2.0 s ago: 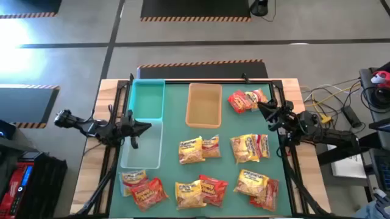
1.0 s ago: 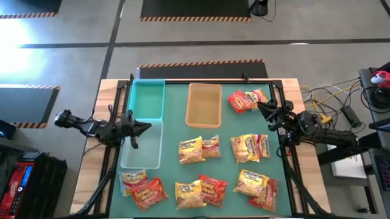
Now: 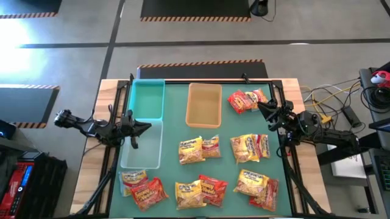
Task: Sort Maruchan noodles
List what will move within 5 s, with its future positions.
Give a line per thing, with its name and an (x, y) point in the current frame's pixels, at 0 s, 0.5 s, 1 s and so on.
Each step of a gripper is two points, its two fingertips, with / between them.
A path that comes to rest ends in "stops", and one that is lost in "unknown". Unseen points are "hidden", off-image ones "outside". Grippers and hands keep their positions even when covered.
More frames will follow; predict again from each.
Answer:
robot's left gripper: (151, 125)/(151, 125) (151, 125)/(151, 125) (151, 125)/(151, 125) (151, 125)/(151, 125) (151, 125)/(151, 125) (151, 125)/(151, 125) (151, 123)/(151, 123) (145, 114)/(145, 114) stops

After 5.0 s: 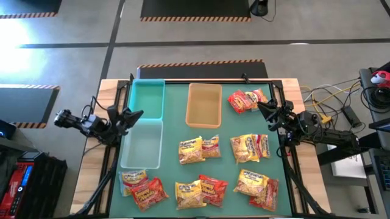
robot's left gripper: (144, 112)/(144, 112) (152, 115)/(152, 115) (164, 121)/(164, 121) (172, 128)/(174, 130) (184, 150)/(186, 152) (185, 162)/(187, 164) (184, 159)/(186, 161) (182, 155)/(184, 157) stops
robot's right gripper: (254, 106)/(254, 104) (254, 106)/(254, 104) (254, 106)/(254, 104) (254, 106)/(254, 104) (254, 106)/(254, 104) (254, 106)/(254, 104) (254, 106)/(254, 104) (254, 106)/(254, 104) (261, 102)/(260, 100) (255, 96)/(255, 95) (233, 116)/(234, 115)

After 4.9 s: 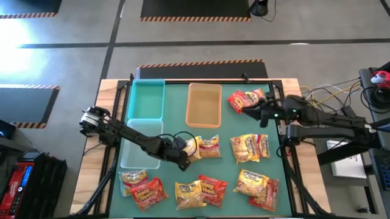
yellow noodle packet: (191, 150) (192, 149) (194, 147) (199, 147) (201, 147) stops
orange and pink noodle packet: (208, 147) (210, 147) (213, 148) (219, 148) stops
robot's left gripper: (181, 155)/(183, 157) (184, 153)/(185, 155) (186, 149)/(188, 151) (193, 152)/(194, 153) (195, 152)/(197, 154) stops
robot's right gripper: (236, 112)/(237, 111) (223, 127)/(223, 126) (213, 138)/(214, 138) (211, 146)/(212, 145) (212, 148)/(213, 148) (213, 150)/(215, 150) (209, 152)/(213, 153) (206, 153)/(210, 153) (209, 149)/(213, 148) (208, 144)/(212, 143) (206, 146)/(210, 145)

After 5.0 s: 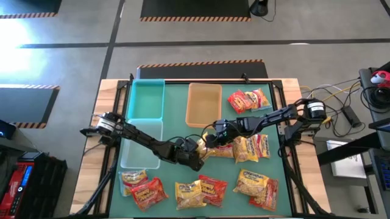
yellow noodle packet: (202, 147) (203, 147) (203, 148) (202, 150) (202, 151) (202, 152) (202, 153) (199, 153) (196, 153) (194, 153) (191, 151)
robot's left gripper: (197, 153)/(198, 155) (197, 153)/(199, 155) (197, 155)/(199, 156) (192, 152)/(194, 154) (184, 156)/(186, 158) (190, 162)/(191, 165) (189, 159)/(191, 164) (190, 148)/(192, 156) (187, 145)/(190, 152) stops
robot's right gripper: (206, 146)/(210, 145) (205, 147)/(209, 145) (207, 148)/(209, 147) (208, 149)/(210, 147) (209, 150)/(210, 148) (209, 150)/(210, 149) (208, 150)/(209, 148) (204, 149)/(204, 146) (206, 152)/(205, 149) (202, 150)/(201, 146) (199, 148)/(198, 144)

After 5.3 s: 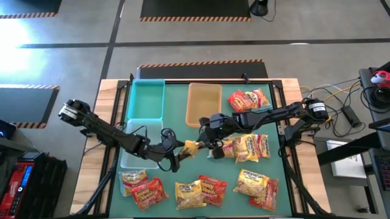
yellow noodle packet: (190, 149) (190, 150) (193, 148) (187, 129) (169, 104) (159, 92) (156, 89) (153, 87) (152, 85) stops
robot's left gripper: (188, 146)/(190, 155) (188, 149)/(189, 152) (189, 150)/(189, 150) (186, 132)/(186, 132) (166, 105)/(166, 105) (151, 91)/(151, 91) (145, 90)/(145, 90) (149, 91)/(149, 91) (149, 84)/(149, 86) (144, 77)/(146, 79) (142, 71)/(145, 72)
robot's right gripper: (198, 147)/(196, 142) (199, 149)/(197, 144) (208, 146)/(206, 140) (220, 143)/(219, 138) (222, 130)/(221, 125) (222, 122)/(221, 117) (220, 115)/(220, 110) (219, 115)/(220, 110) (219, 115)/(220, 110) (219, 114)/(220, 110) (224, 117)/(225, 113)

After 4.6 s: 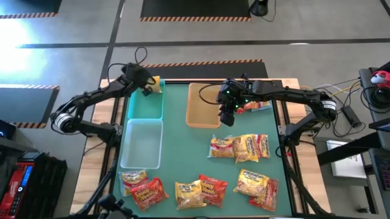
orange and pink noodle packet: (221, 147) (221, 147) (221, 147) (220, 148) (220, 148) (218, 148) (214, 149) (209, 151) (206, 151) stops
robot's left gripper: (143, 76)/(145, 78) (147, 71)/(149, 73) (170, 95)/(171, 97) (182, 117)/(183, 118) (187, 128)/(189, 130) (195, 142)/(196, 144) (198, 148)/(200, 149) (197, 153)/(198, 154) (201, 160)/(203, 162) (200, 159)/(202, 160) (195, 157)/(196, 158)
robot's right gripper: (219, 114)/(220, 110) (226, 118)/(228, 114) (230, 124)/(232, 120) (231, 140)/(233, 136) (223, 147)/(224, 143) (216, 145)/(217, 141) (223, 150)/(223, 146) (214, 150)/(214, 146) (209, 148)/(209, 144) (213, 147)/(213, 142) (220, 143)/(220, 138)

